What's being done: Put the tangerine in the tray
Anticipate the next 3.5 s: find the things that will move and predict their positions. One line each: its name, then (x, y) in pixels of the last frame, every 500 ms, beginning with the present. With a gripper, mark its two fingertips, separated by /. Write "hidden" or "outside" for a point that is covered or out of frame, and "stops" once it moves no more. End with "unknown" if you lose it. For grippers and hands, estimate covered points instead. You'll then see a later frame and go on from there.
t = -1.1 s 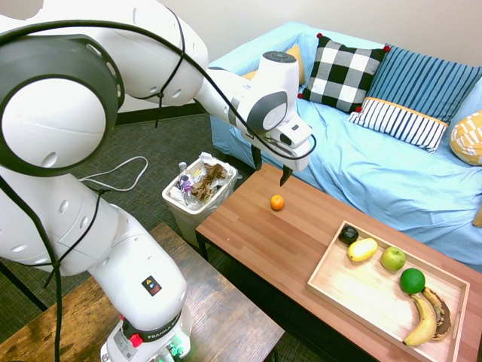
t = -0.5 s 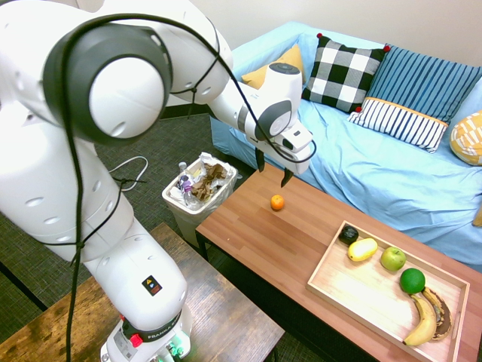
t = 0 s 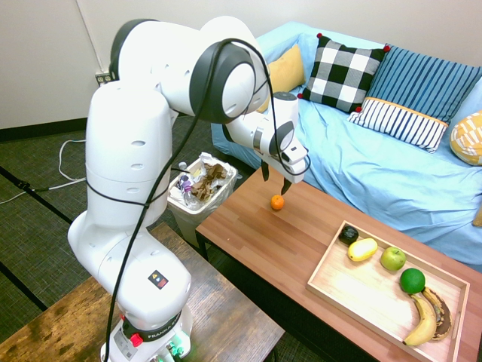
orange tangerine: (277, 202) (277, 202) (277, 202) (277, 201) (281, 195) (316, 203) (357, 258) (363, 287)
robot gripper: (266, 180)/(282, 194) (269, 190)/(284, 202) (269, 195)/(283, 208) (270, 196)/(283, 207) (278, 193)/(287, 201) (314, 198)/(322, 209) (356, 252)/(363, 267) (361, 281)/(369, 296)

